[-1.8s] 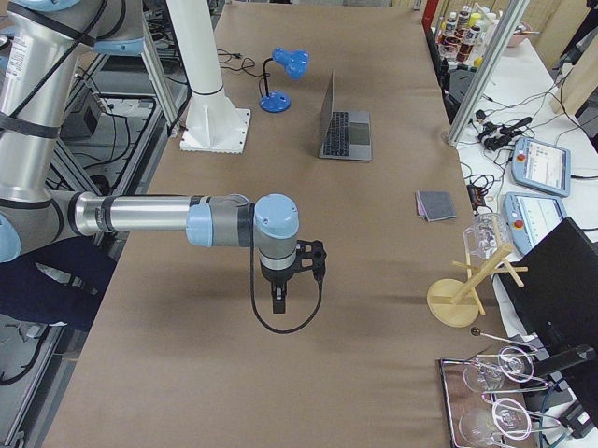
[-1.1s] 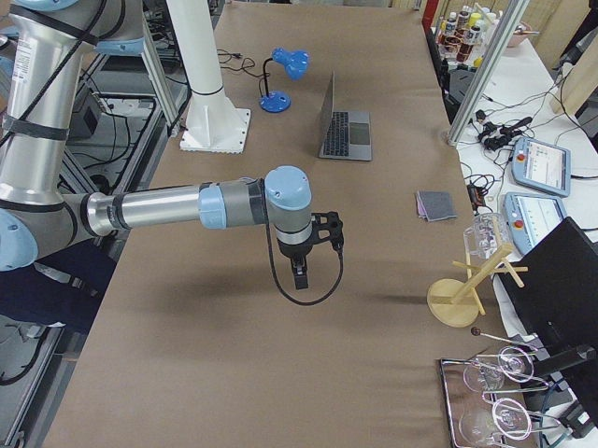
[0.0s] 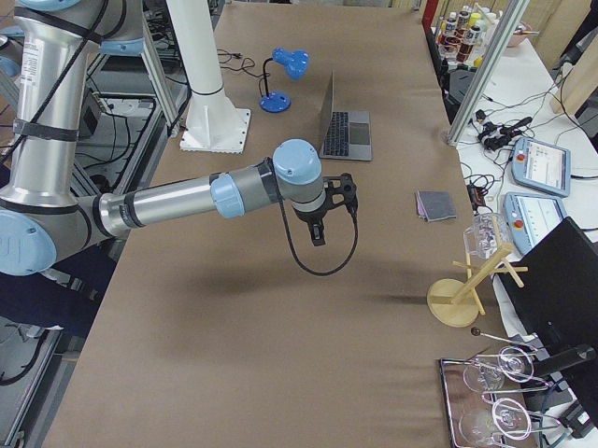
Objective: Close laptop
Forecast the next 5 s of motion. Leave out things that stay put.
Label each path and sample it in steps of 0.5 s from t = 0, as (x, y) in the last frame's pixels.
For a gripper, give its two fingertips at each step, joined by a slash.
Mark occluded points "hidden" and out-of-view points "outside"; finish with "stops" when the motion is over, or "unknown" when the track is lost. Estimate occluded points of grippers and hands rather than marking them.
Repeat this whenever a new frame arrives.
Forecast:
robot's left gripper: outside (352, 3)/(350, 4) (341, 22)/(341, 22) (334, 40)/(334, 40) (332, 53)/(332, 53) (327, 67)/(327, 67) (324, 74)/(324, 74) (326, 77)/(326, 77) (328, 79)/(328, 79) (333, 81)/(333, 81) (344, 84)/(344, 84)
robot's right gripper: (316, 212)/(321, 240) (312, 198)/(312, 200) (303, 180)/(303, 180) (297, 160)/(297, 160) (300, 131)/(300, 131) (295, 124)/(295, 124) (301, 120)/(301, 120) (311, 118)/(311, 118) (322, 118)/(322, 118) (335, 119)/(335, 119) (348, 119)/(348, 119)

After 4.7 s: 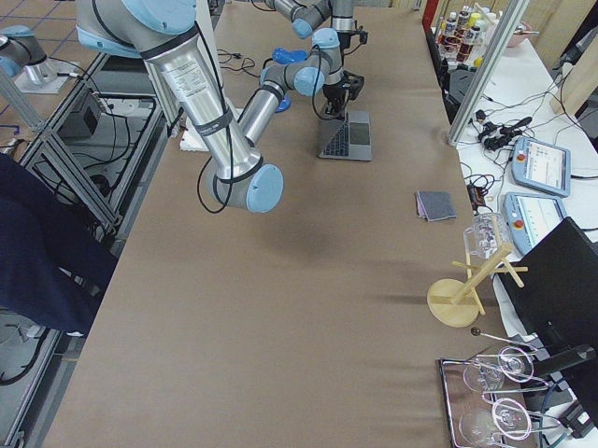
robot's left gripper: (337, 82)/(337, 82) (347, 85)/(347, 85) (357, 91)/(357, 91) (364, 96)/(364, 96) (366, 100)/(366, 100) (364, 104)/(364, 104) (363, 109)/(363, 109) (363, 109)/(363, 109) (363, 96)/(363, 96) (354, 62)/(352, 68) (355, 19)/(349, 30)
robot's right gripper: (339, 119)/(339, 119) (352, 122)/(352, 122) (359, 125)/(359, 125) (362, 129)/(362, 129) (366, 133)/(366, 133) (366, 138)/(366, 138) (365, 141)/(365, 141) (366, 142)/(366, 142) (377, 145)/(377, 145) (375, 153)/(373, 161) (348, 188)/(347, 209)

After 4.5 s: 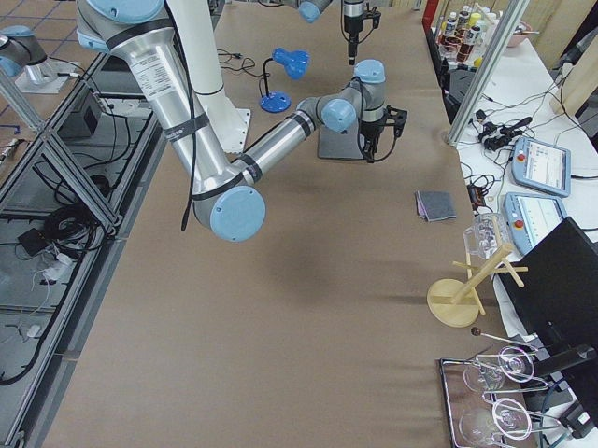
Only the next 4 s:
robot's left gripper: (354, 59)/(352, 66) (355, 17)/(349, 28) outside outside outside stops
robot's right gripper: (374, 154)/(371, 162) (346, 191)/(346, 213) (311, 261)/(314, 291) (277, 296)/(277, 330) (273, 298)/(271, 333) (272, 298)/(270, 332) (272, 298)/(270, 332) (273, 296)/(271, 331) (274, 293)/(272, 327)

